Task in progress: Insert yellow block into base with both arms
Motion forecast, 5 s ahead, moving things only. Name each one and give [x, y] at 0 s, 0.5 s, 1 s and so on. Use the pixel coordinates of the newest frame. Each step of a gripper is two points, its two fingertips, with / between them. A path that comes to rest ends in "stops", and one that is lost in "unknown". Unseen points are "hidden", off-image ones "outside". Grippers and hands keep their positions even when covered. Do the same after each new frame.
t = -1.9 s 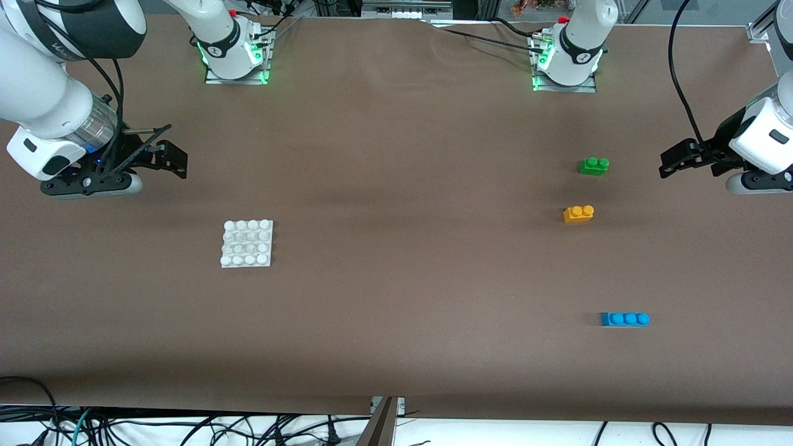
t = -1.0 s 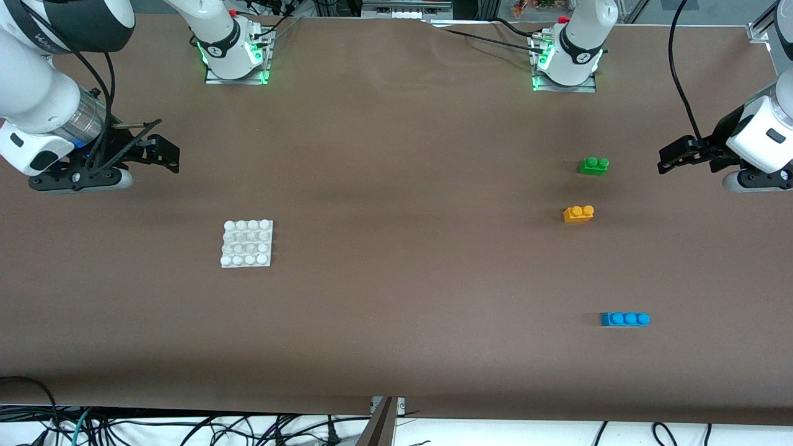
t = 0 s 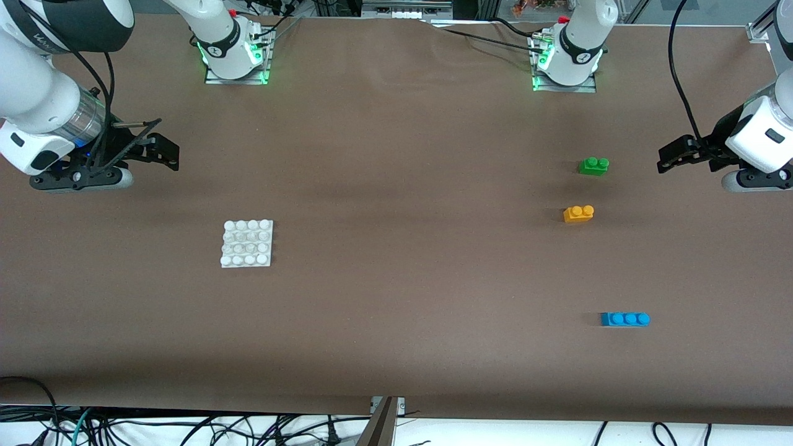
white studded base plate: [247, 243] [247, 243] [247, 243] [247, 243] [247, 243] [247, 243] [247, 243] [250, 245] [253, 246] [264, 247] [311, 239]
robot's right gripper: [128, 170]/[175, 167] [128, 170]/[175, 167] [128, 170]/[175, 167] [129, 170]/[175, 167] [148, 190]/[190, 187] [186, 229]/[220, 228] [205, 236]/[234, 237] [217, 242]/[244, 242] [223, 243]/[244, 243] [238, 245]/[259, 246] [288, 236]/[308, 237]

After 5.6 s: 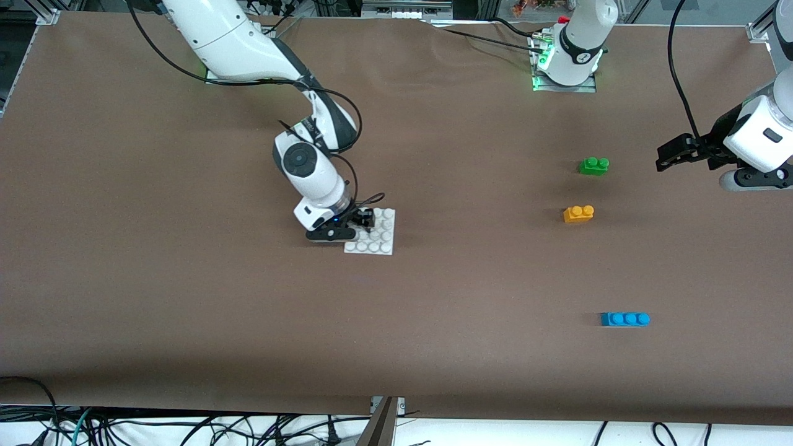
white studded base plate: [370, 230] [394, 225] [403, 225] stops
robot's left gripper: [659, 167]/[707, 165] [659, 166]/[707, 165] [659, 166]/[707, 165] [659, 167]/[707, 165] [660, 163]/[706, 160] [643, 176]/[685, 177] [594, 199]/[629, 200] [577, 211]/[609, 213] [570, 212]/[601, 213] [567, 211]/[598, 212] [569, 213]/[594, 213]
robot's right gripper: [347, 229]/[367, 229] [373, 222]/[394, 221] [380, 224]/[403, 223] [351, 233]/[384, 234] [206, 191]/[249, 190] [158, 173]/[201, 171] [159, 172]/[202, 170] [152, 172]/[196, 171] [150, 172]/[194, 170] [143, 173]/[187, 172] [132, 170]/[179, 166]

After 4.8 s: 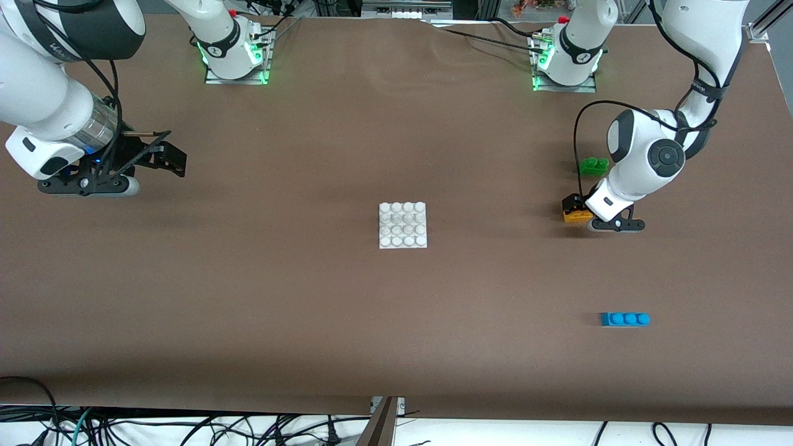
yellow block: [579, 214] [581, 214] [582, 214] [584, 214] hidden hidden hidden hidden [408, 218] stops
robot's left gripper: [567, 212]/[598, 212] [572, 213]/[593, 214] [577, 214]/[598, 215] [557, 211]/[581, 213] [475, 213]/[500, 215] [407, 211]/[430, 213] [396, 210]/[419, 212] [396, 213]/[418, 215] [394, 213]/[417, 214] stops

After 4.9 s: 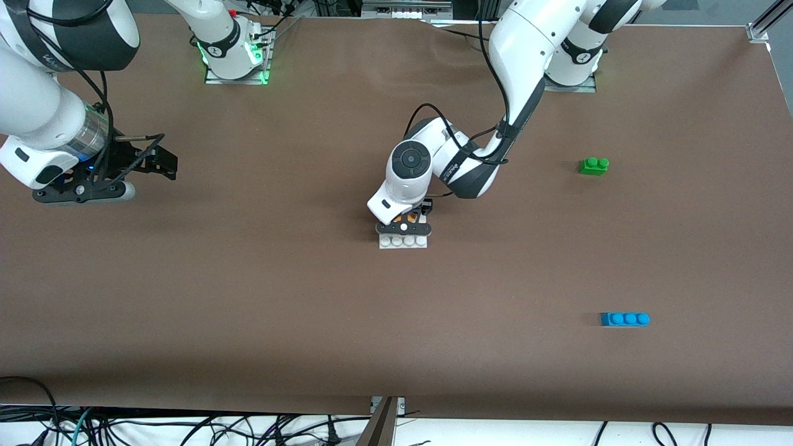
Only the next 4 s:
robot's left gripper: [389, 213]/[412, 214] [385, 213]/[418, 214] [419, 201]/[457, 200] [505, 196]/[549, 194] [614, 180]/[661, 177] [650, 189]/[697, 190] [660, 170]/[709, 170] [659, 166]/[707, 167] [653, 164]/[702, 166]

